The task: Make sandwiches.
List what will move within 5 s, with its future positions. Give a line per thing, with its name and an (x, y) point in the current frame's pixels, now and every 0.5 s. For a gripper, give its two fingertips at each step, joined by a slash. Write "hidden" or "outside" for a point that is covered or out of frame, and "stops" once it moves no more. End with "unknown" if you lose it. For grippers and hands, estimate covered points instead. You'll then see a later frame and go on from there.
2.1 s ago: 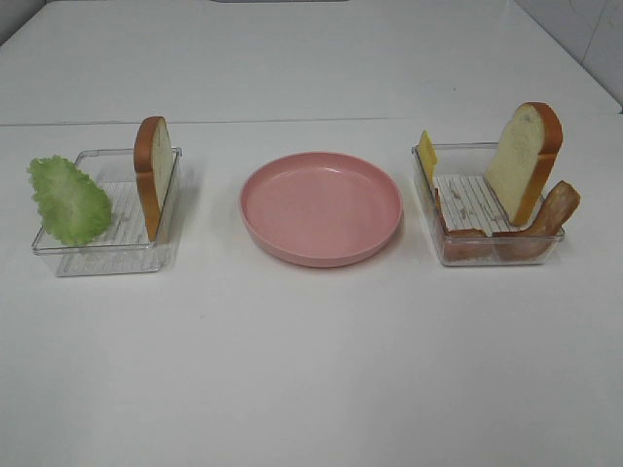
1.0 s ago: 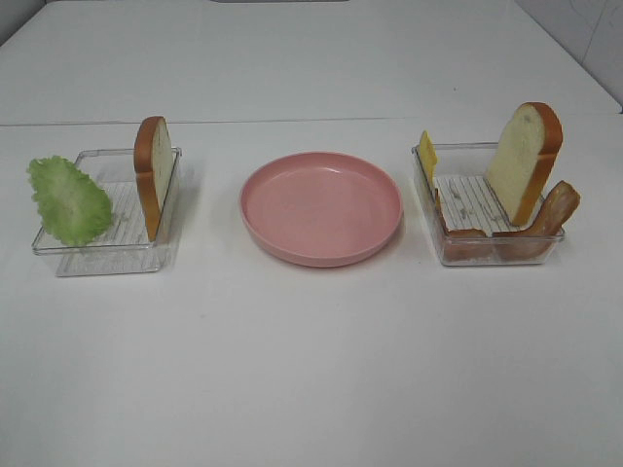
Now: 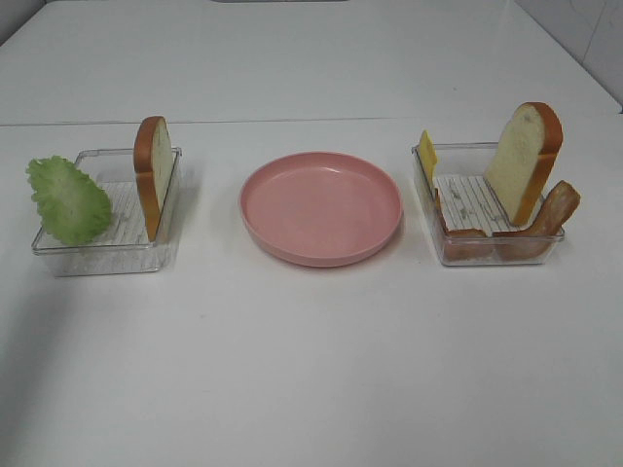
bread slice: (153, 178) (153, 178) (153, 178) (153, 178) (153, 178) (145, 155) (136, 95) (226, 104) (304, 139) (332, 161) (327, 176)
left gripper: outside (0, 103)/(95, 101) (64, 130)/(160, 129) (95, 150)/(180, 149) (115, 165)/(185, 164) (124, 131)/(152, 139) (105, 64)/(139, 75) (191, 78)/(224, 84) (274, 121)/(301, 122) (299, 148)/(334, 144) (285, 164)/(337, 155)

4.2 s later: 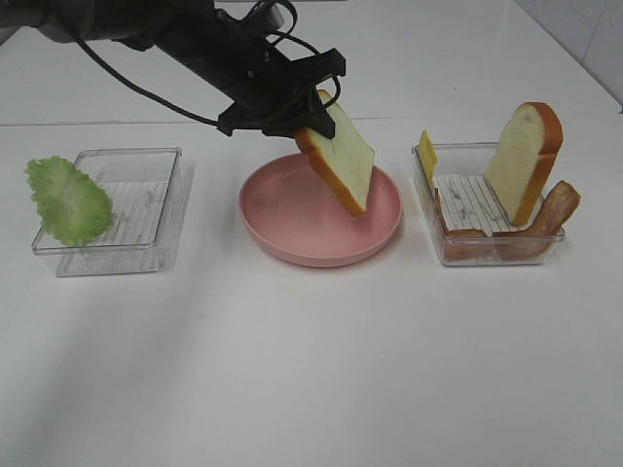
bread slice: (335, 153) (330, 167) (325, 181) (320, 196) (313, 204) stops
left gripper: (308, 138)/(332, 137) (294, 154)/(335, 148) (280, 170)/(338, 159) (266, 186)/(342, 170) (229, 140)/(312, 148) (198, 82)/(288, 94) (92, 98)/(145, 103) (0, 126)/(17, 123) (0, 144)/(49, 139) (2, 188)/(86, 181) (9, 202)/(94, 195)

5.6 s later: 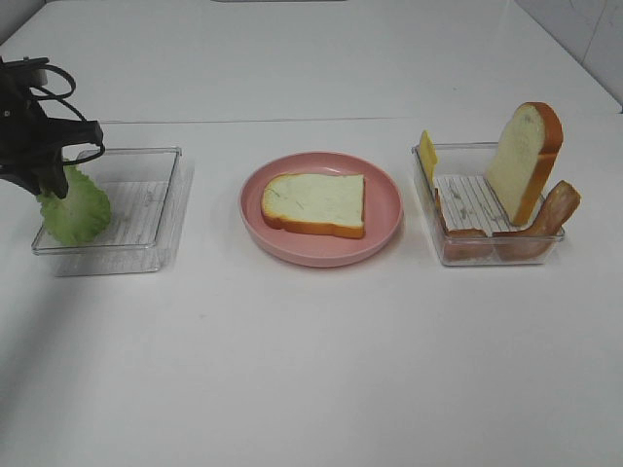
green lettuce leaf: (73, 202) (74, 201) (73, 153) (181, 101) (283, 107) (340, 154) (337, 186) (328, 194) (321, 199) stops
left gripper: (40, 195)/(62, 198) (43, 194)/(58, 199) (51, 146)/(66, 151) (157, 96)/(173, 100) (260, 105)/(276, 107) (321, 157)/(336, 157) (314, 190)/(329, 190) (291, 190)/(327, 184) (257, 170)/(330, 160) (210, 108)/(291, 112) (175, 64)/(262, 77)

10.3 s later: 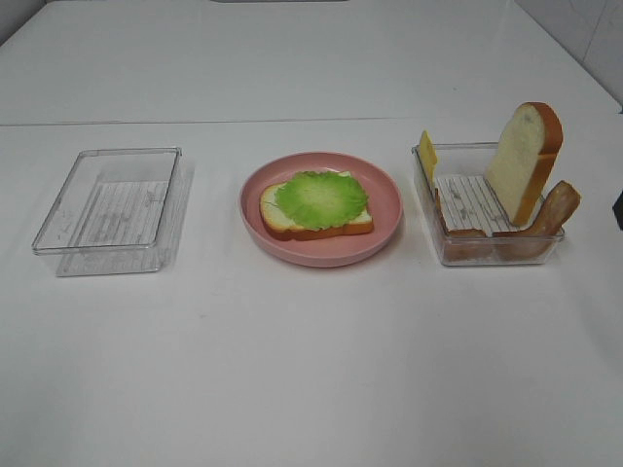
brown bacon strip: (540, 228) (540, 228) (540, 228) (540, 228) (540, 228) (541, 228) (542, 228) (567, 190) (496, 163) (426, 137) (369, 156)
right gripper: (621, 230)/(621, 232) (574, 210)/(621, 211) (544, 189)/(621, 191) (534, 190)/(614, 194) (526, 202)/(598, 205) (539, 208)/(580, 208) (553, 214)/(563, 211) (573, 172)/(582, 169) (501, 144)/(510, 142) (428, 117)/(437, 114) (371, 136)/(379, 133)

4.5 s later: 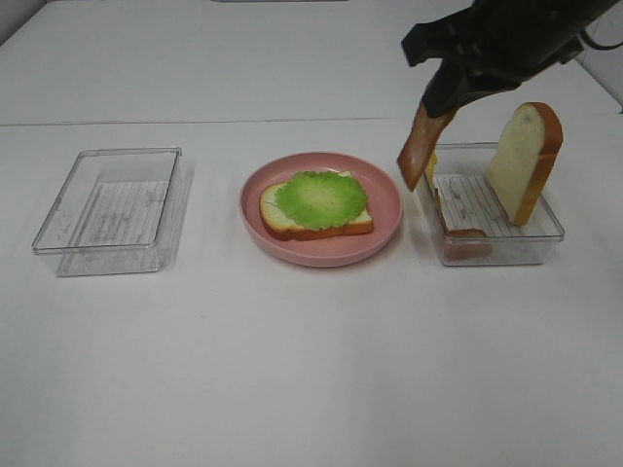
brown bacon strip: (426, 137) (369, 156) (312, 175) (287, 189) (305, 196) (312, 198) (315, 201) stops
right gripper: (428, 117)/(437, 114) (371, 136)/(379, 133) (314, 155)/(322, 151) (292, 173)/(300, 169) (311, 188)/(326, 178) (314, 189)/(352, 165) (324, 175)/(385, 136) (344, 173)/(416, 130) (371, 178)/(445, 140) (397, 184)/(474, 149) (404, 189)/(485, 160)

